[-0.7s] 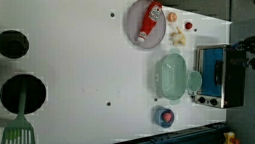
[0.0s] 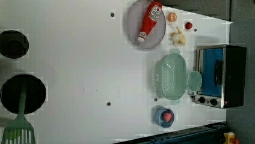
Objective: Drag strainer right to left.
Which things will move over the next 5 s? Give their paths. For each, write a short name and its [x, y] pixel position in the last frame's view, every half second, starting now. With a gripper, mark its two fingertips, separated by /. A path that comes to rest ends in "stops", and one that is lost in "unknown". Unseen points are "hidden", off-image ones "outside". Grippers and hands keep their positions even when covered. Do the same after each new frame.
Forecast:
green oval strainer: [171, 77] [171, 77] [171, 77] [171, 77] [170, 77] [167, 76] [157, 77] [145, 77] [133, 77] [123, 76] [113, 76]
black robot gripper: outside outside outside [170, 71]/[173, 87] [162, 74]/[163, 89] [157, 71]/[157, 87] [145, 71]/[145, 90] [130, 71]/[131, 90] [116, 72]/[118, 90] [106, 70]/[107, 90] [97, 68]/[96, 89]

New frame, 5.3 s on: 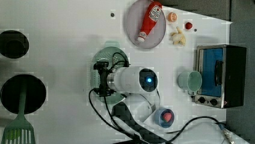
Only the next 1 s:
green oval strainer: [110, 75] [102, 78] [98, 79]
black robot gripper: [93, 67]/[94, 89] [87, 71]/[90, 92] [103, 67]/[111, 87]

